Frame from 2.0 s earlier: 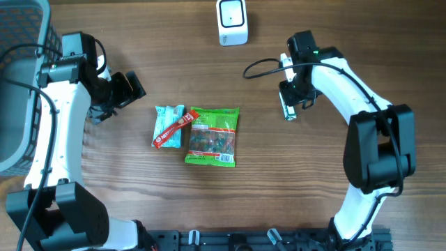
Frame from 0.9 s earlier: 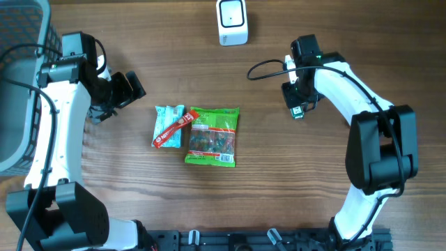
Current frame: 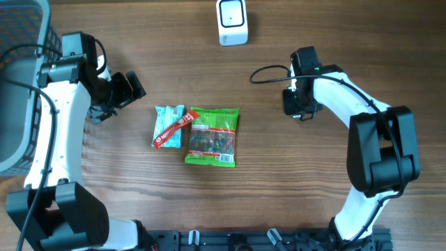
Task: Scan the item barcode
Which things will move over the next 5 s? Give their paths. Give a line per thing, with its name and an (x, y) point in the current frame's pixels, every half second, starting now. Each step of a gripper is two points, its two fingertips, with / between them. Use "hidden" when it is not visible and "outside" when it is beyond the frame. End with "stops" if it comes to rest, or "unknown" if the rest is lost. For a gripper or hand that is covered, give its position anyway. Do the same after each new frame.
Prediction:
small green and white box: (295, 102) (295, 98) (285, 54) (259, 39) (233, 23) (229, 20) (230, 18) (258, 29) (325, 63) (334, 123) (337, 125)
robot's right gripper: (289, 109)/(300, 108) (290, 102)/(296, 102) (279, 66)/(285, 66) (234, 24)/(237, 25) (223, 19)/(224, 23) (224, 25)/(225, 29) (225, 24)/(226, 27) (246, 2)/(248, 6) (320, 74)/(327, 76) (315, 108)/(349, 110) (307, 105)/(307, 105)

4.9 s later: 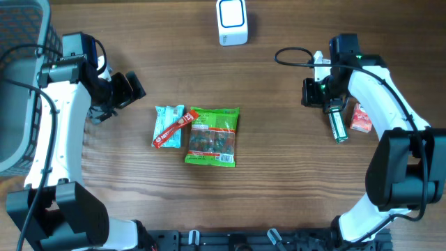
red stick sachet: (175, 129) (175, 129) (175, 129) (175, 129) (175, 129) (175, 129) (175, 129) hidden (192, 136) stops
robot's left gripper: (114, 112)/(144, 94) (114, 112)/(144, 94) (114, 112)/(144, 94) (114, 112)/(144, 94) (113, 106)/(143, 88) (185, 123)/(185, 123) (192, 136)/(192, 136) (201, 140)/(201, 140) (201, 140)/(202, 140) (201, 140)/(202, 140) (185, 104)/(185, 104)
robot's right gripper: (303, 102)/(304, 102) (322, 123)/(323, 123) (290, 116)/(304, 118) (224, 125)/(244, 115) (216, 128)/(237, 111) (223, 124)/(247, 116) (230, 124)/(255, 120) (224, 135)/(245, 136) (214, 139)/(227, 140) (213, 140)/(218, 140) (215, 142)/(216, 142)

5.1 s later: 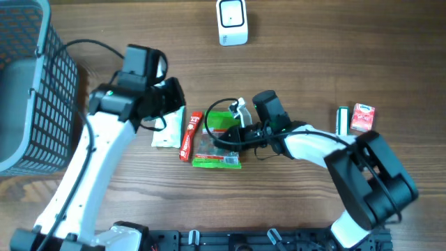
green candy bag: (219, 139) (231, 107) (226, 102) (220, 97) (224, 93) (220, 103) (218, 103) (220, 99) (230, 84) (245, 60) (251, 24)
robot's left gripper: (179, 98)/(179, 98) (177, 107)/(184, 105) (180, 110)/(197, 107) (198, 107)/(203, 106) (210, 113)/(214, 113) (213, 120)/(213, 120) (212, 123)/(212, 123) (206, 119)/(206, 119) (193, 106)/(207, 107) (139, 100)/(169, 89) (133, 100)/(162, 88)
robot's right gripper: (217, 144)/(217, 144) (228, 112)/(228, 111) (222, 96)/(223, 96) (217, 101)/(217, 101) (216, 93)/(217, 93) (216, 92)/(220, 91) (219, 86)/(220, 86) (222, 89)/(222, 89) (227, 87)/(227, 87) (249, 49)/(249, 49) (250, 9)/(250, 9)

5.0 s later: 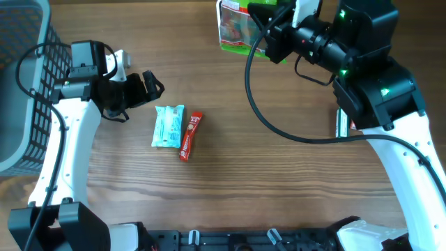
green candy bag: (251, 24) (243, 58) (229, 67) (228, 69) (226, 64) (213, 61) hidden hidden hidden hidden hidden
robot's left gripper: (133, 100)/(162, 88) (141, 90)/(168, 77) (195, 82)/(194, 82) (223, 84)/(221, 91) (224, 84)/(224, 84) (206, 34)/(206, 34) outside outside outside (236, 14)/(236, 14) (235, 15)/(235, 15)
robot's right gripper: (250, 9)/(250, 9) (241, 50)/(241, 49) (224, 55)/(224, 55) (222, 58)/(223, 58) (222, 58)/(238, 57) (281, 78)/(312, 86) (294, 105)/(330, 112) (290, 61)/(324, 66) stops

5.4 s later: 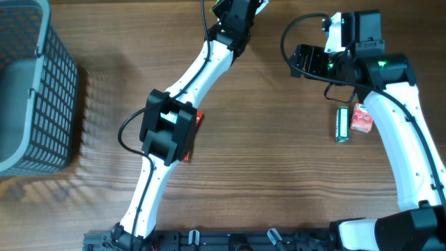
green candy bag: (233, 6) (238, 8) (233, 6) (263, 45) (302, 83) (324, 87) (341, 89) stops
robot's left gripper: (231, 1)/(232, 1) (240, 9)/(240, 9) (229, 3)/(230, 3) (243, 69)/(243, 69) (306, 92)/(307, 92) (277, 74)/(312, 75) (151, 69)/(185, 61) (93, 81)/(130, 63) stops
robot's right gripper: (290, 61)/(324, 66) (290, 61)/(324, 66) (290, 61)/(324, 66) (290, 61)/(324, 66) (357, 59)/(391, 78) (353, 70)/(387, 89) (272, 95)/(307, 98) (208, 114)/(227, 116) (178, 141)/(196, 141) (181, 151)/(194, 151) (179, 150)/(193, 151)

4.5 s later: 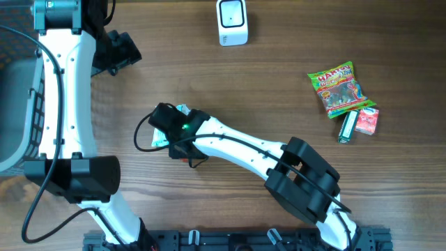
red stick sachet: (190, 136) (190, 136) hidden (192, 132) (192, 132) (192, 132) (192, 132) (192, 131) (204, 118) (226, 102) (255, 109)
robot's right gripper: (181, 151)/(194, 151) (179, 150)/(193, 151) (181, 151)/(192, 151) (183, 146)/(203, 145) (182, 146)/(197, 144) (188, 146)/(200, 144) (188, 145)/(197, 144) (192, 148)/(198, 148) (197, 150)/(198, 149) (237, 120)/(237, 120) (268, 126)/(269, 126)

